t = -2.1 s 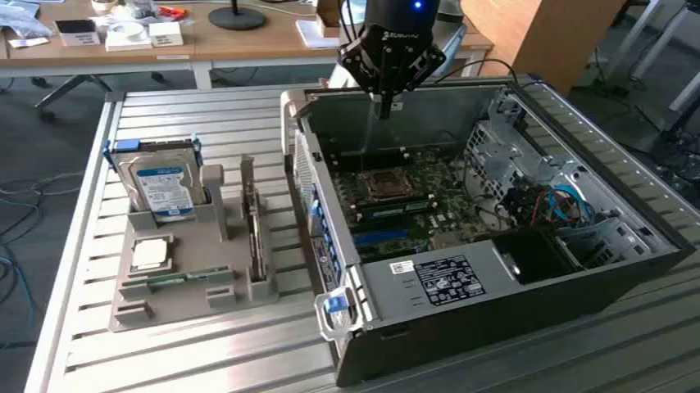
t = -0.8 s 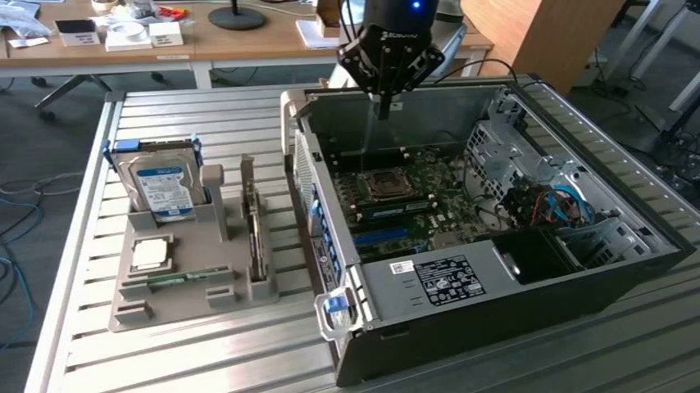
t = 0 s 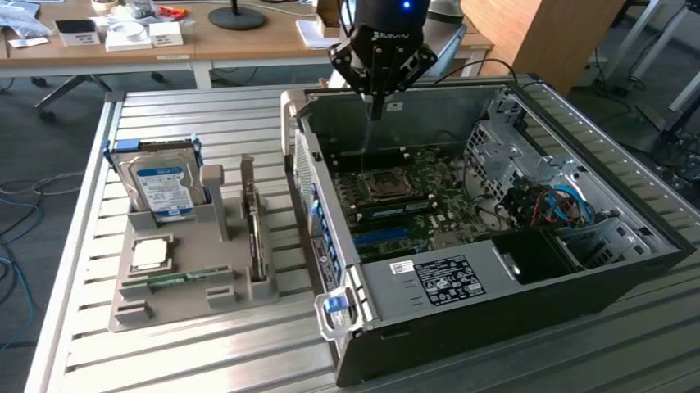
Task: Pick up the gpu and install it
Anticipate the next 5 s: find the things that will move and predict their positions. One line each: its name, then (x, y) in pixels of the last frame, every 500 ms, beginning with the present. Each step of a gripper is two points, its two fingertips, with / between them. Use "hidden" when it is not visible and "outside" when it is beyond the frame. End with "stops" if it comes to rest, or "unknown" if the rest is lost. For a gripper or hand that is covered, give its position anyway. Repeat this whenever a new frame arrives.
gripper: (373, 115)/(373, 115) (367, 116)/(367, 116) (360, 117)/(359, 117) (354, 117)/(354, 117) (350, 118)/(350, 118) (346, 118)/(346, 118) (343, 118)/(342, 118) (339, 119)/(339, 119) (335, 119)/(335, 119) (328, 120)/(328, 120) (318, 121)/(318, 121)

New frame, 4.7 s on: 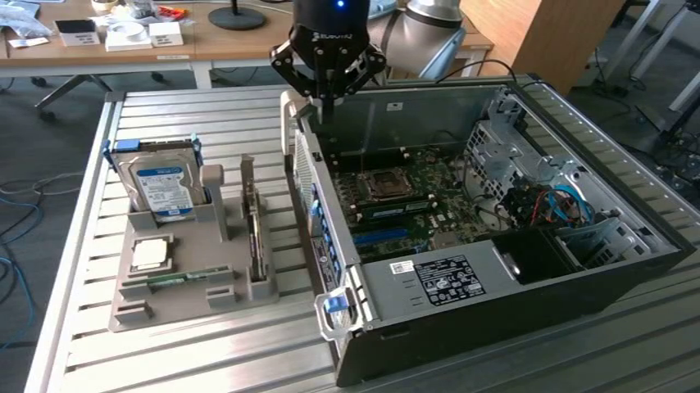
gripper: (324, 120)/(324, 120) (313, 122)/(313, 122) (301, 123)/(300, 123) (287, 125)/(286, 125) (273, 126)/(272, 126) (263, 127)/(263, 127) (255, 128)/(255, 128) (249, 129)/(249, 129) stops

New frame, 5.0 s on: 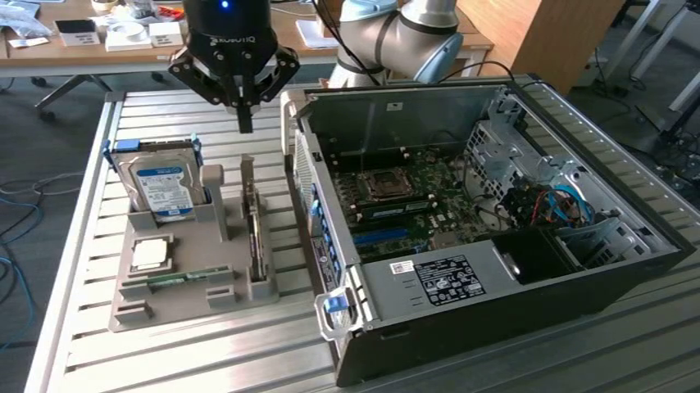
gripper: (246, 131)/(246, 131) (247, 138)/(246, 138) (248, 146)/(247, 146) (248, 153)/(247, 153) (247, 157)/(247, 157) (246, 157)/(246, 157) (244, 158)/(244, 158) (244, 158)/(244, 158) (244, 158)/(244, 158) (248, 158)/(239, 158) (256, 157)/(232, 159)

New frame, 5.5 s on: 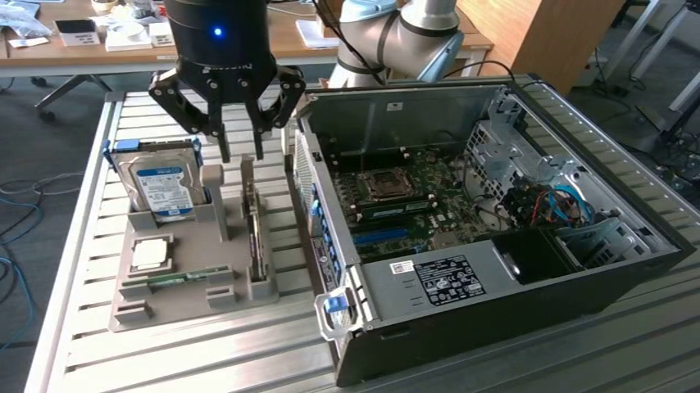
gripper: (259, 157)/(229, 159) (259, 163)/(230, 165) (260, 168)/(231, 171) (260, 169)/(231, 171) (260, 170)/(231, 172) (261, 174)/(232, 176) (261, 174)/(232, 177) (261, 176)/(232, 178) stops

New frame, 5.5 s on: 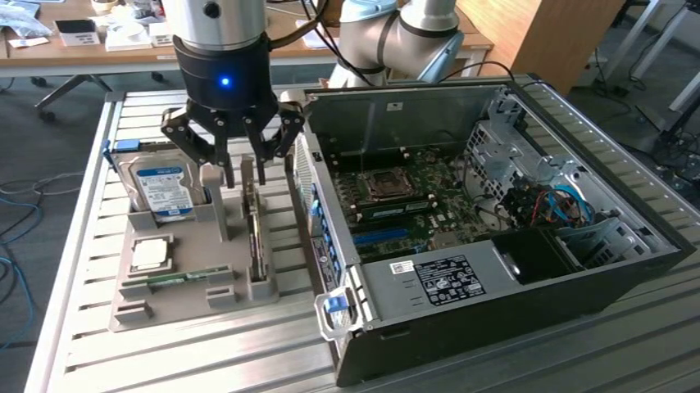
gripper: (262, 182)/(234, 185) (262, 182)/(234, 185) (262, 183)/(234, 186) (262, 183)/(234, 186) (262, 185)/(234, 188) (262, 186)/(235, 189) (262, 188)/(235, 191) (263, 193)/(236, 196) (263, 197)/(237, 200) stops

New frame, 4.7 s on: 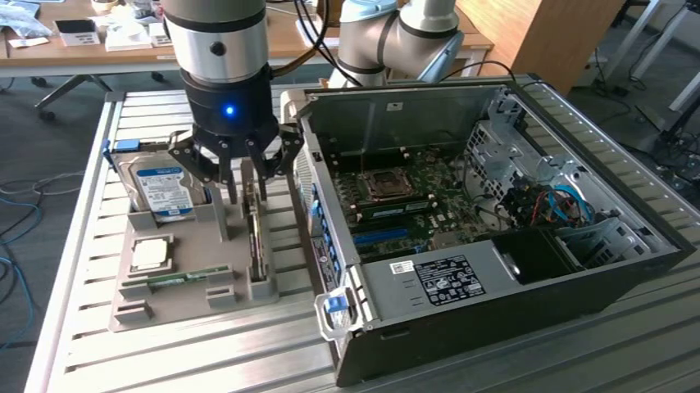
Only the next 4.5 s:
gripper: (263, 198)/(237, 201) (264, 200)/(237, 203) (264, 204)/(238, 207) (265, 208)/(239, 211) (265, 212)/(239, 215) (265, 215)/(240, 218) (265, 216)/(240, 219) (266, 216)/(240, 219) (266, 219)/(241, 222) (266, 223)/(241, 226)

